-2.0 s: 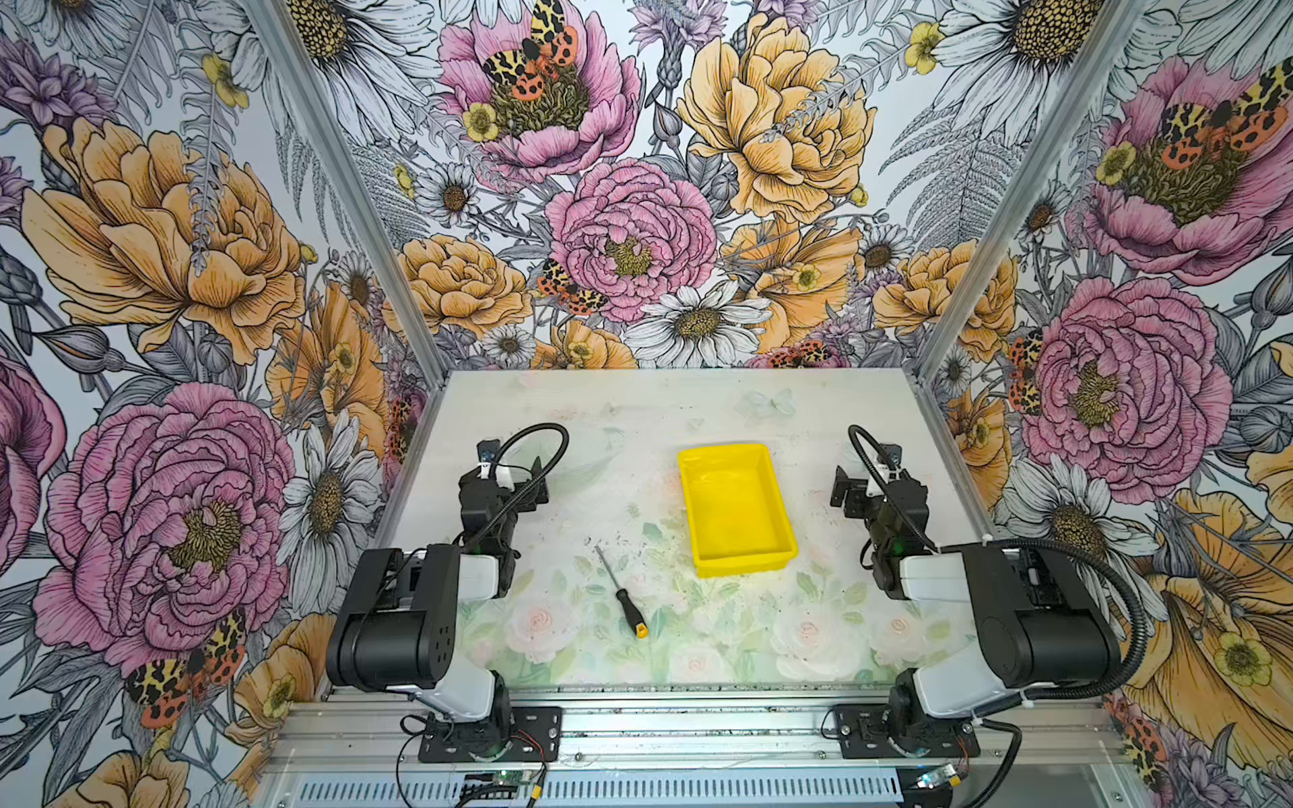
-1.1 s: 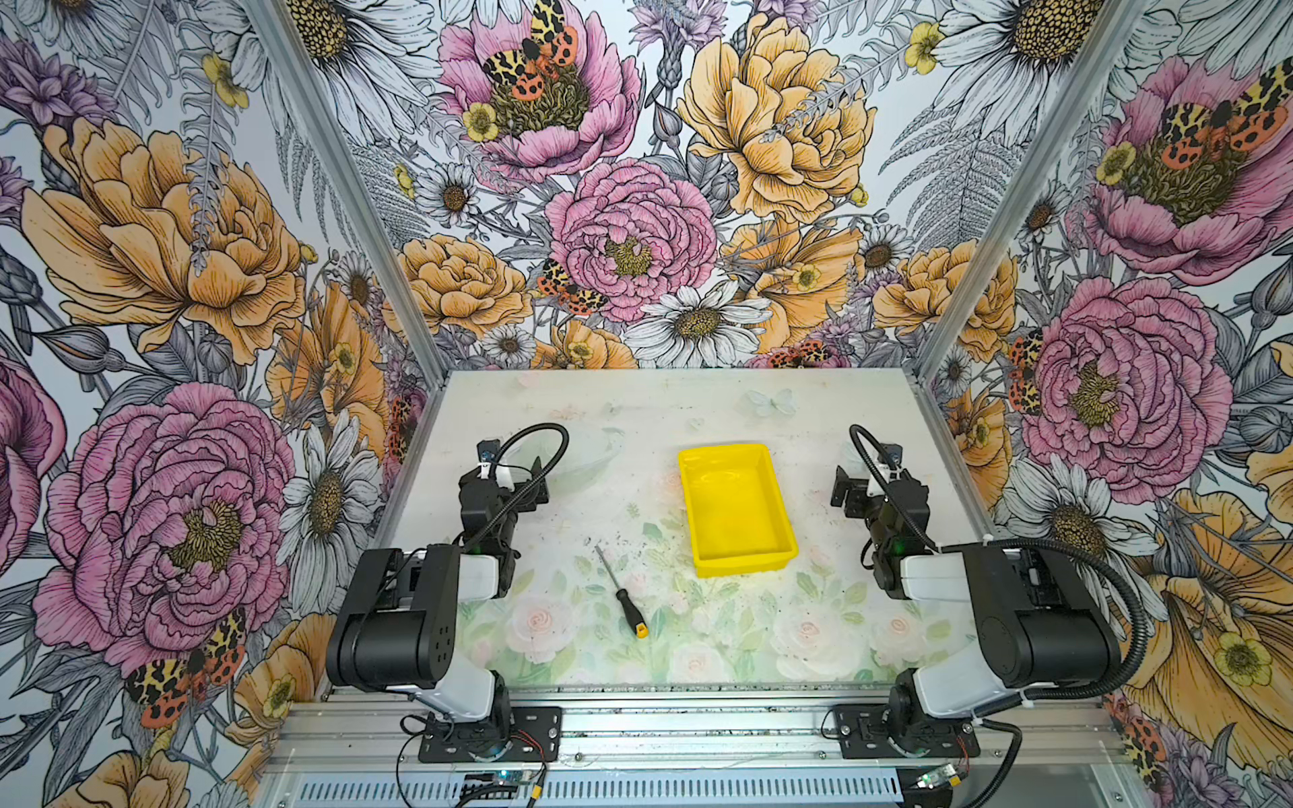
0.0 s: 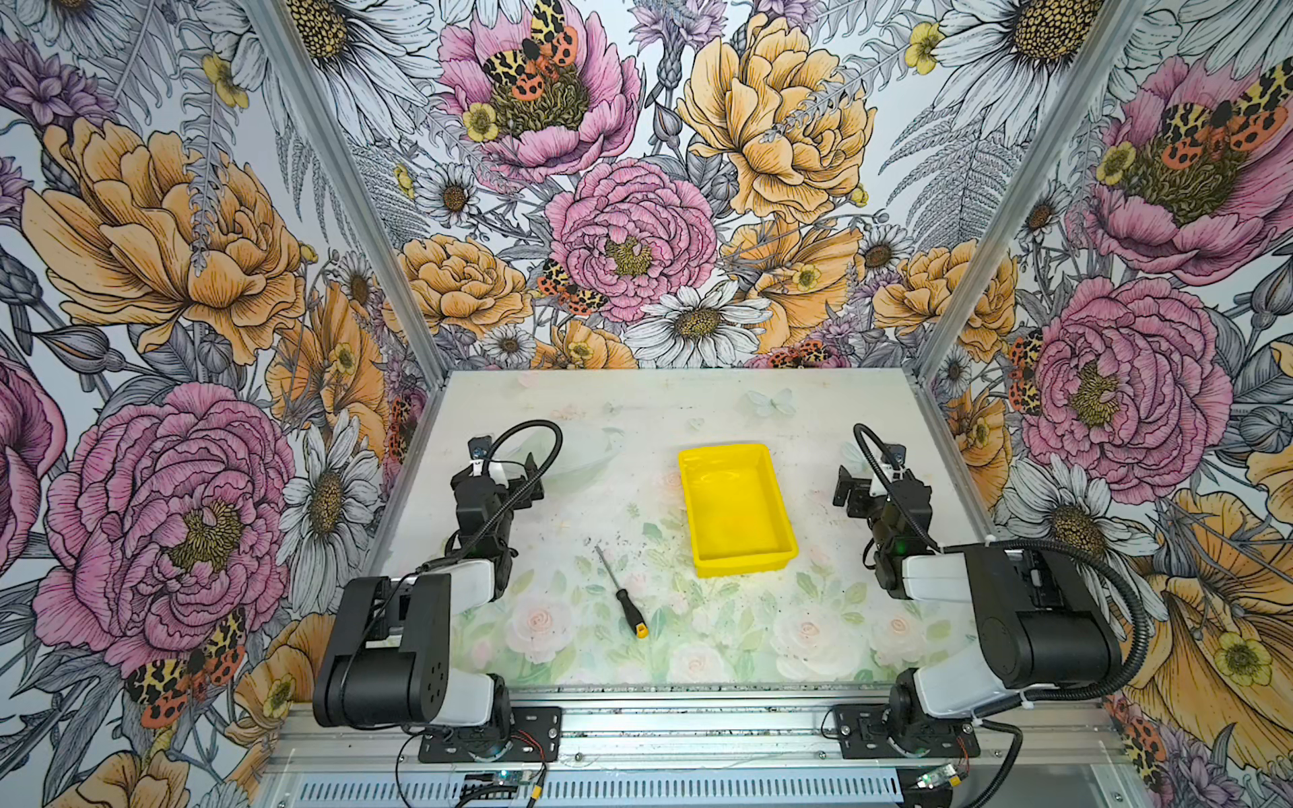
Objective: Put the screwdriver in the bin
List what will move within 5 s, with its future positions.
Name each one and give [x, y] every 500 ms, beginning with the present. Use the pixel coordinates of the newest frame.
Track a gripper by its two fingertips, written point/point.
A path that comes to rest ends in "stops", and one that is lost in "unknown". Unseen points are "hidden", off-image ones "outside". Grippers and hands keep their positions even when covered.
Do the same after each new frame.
left gripper: [483, 459]/[531, 457] [491, 444]/[539, 444] [535, 479]/[580, 483] [572, 533]/[612, 529] [602, 581]/[641, 571] [615, 607]/[651, 595] [618, 616]/[647, 605] [627, 612]/[641, 606] [640, 576]/[654, 572] [682, 512]/[696, 508] [709, 514]/[723, 511]
right gripper: [840, 469]/[887, 467] [848, 446]/[891, 442] [812, 475]/[844, 461] [766, 487]/[802, 475] [764, 488]/[801, 478] [764, 491]/[800, 480] [764, 493]/[800, 481] [763, 492]/[800, 480] [763, 491]/[799, 479] [770, 491]/[806, 481] [785, 489]/[821, 482]

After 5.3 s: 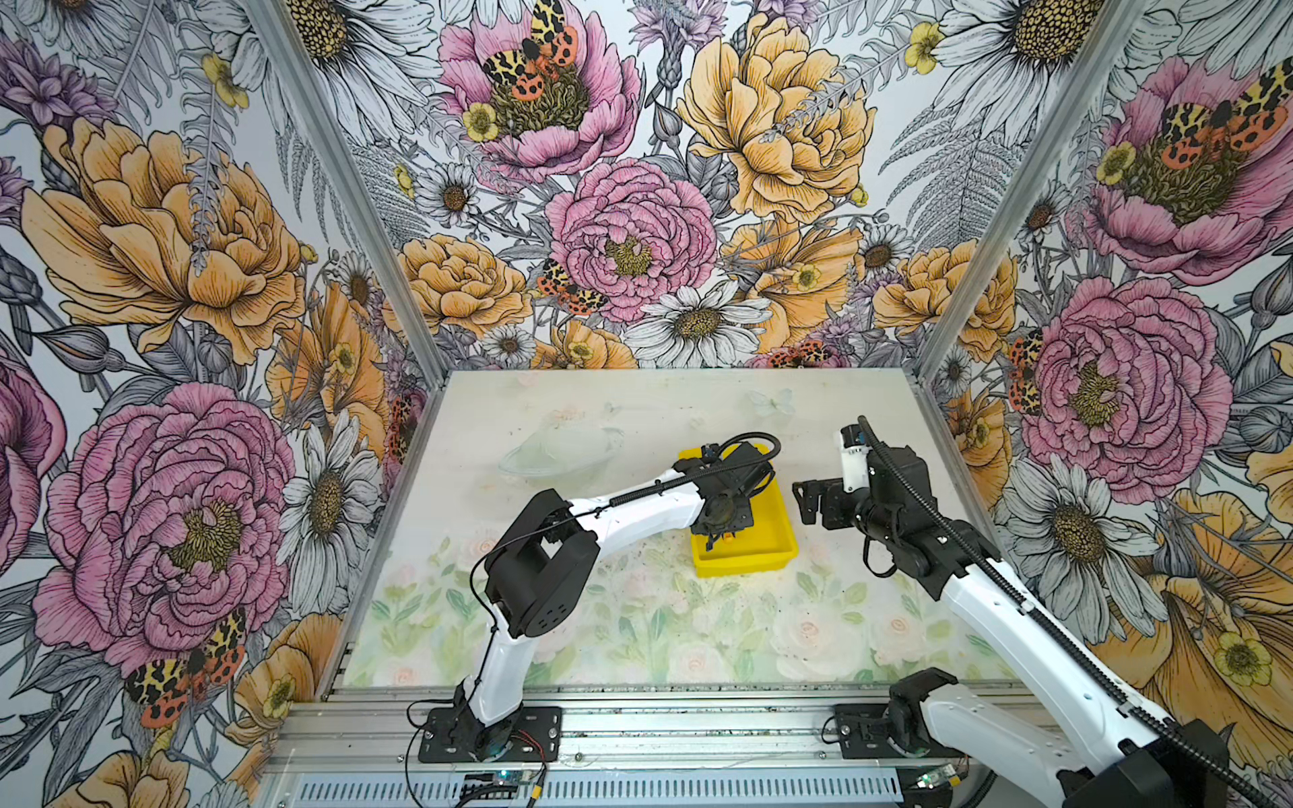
left gripper: [725, 515]/[739, 513] [725, 523]/[739, 521] [724, 527]/[741, 525] [719, 527]/[746, 523] [714, 516]/[753, 512] [702, 486]/[739, 482] [590, 479]/[631, 479] [502, 512]/[549, 512] [481, 512]/[530, 512] [487, 490]/[535, 490] [490, 476]/[538, 476]
right gripper: [794, 489]/[830, 483] [797, 488]/[832, 483] [799, 487]/[834, 483] [802, 487]/[836, 483] [817, 476]/[852, 475] [834, 471]/[868, 471] [848, 493]/[885, 495] [865, 516]/[907, 521] [869, 518]/[913, 522] [861, 485]/[905, 487] [850, 473]/[895, 473]

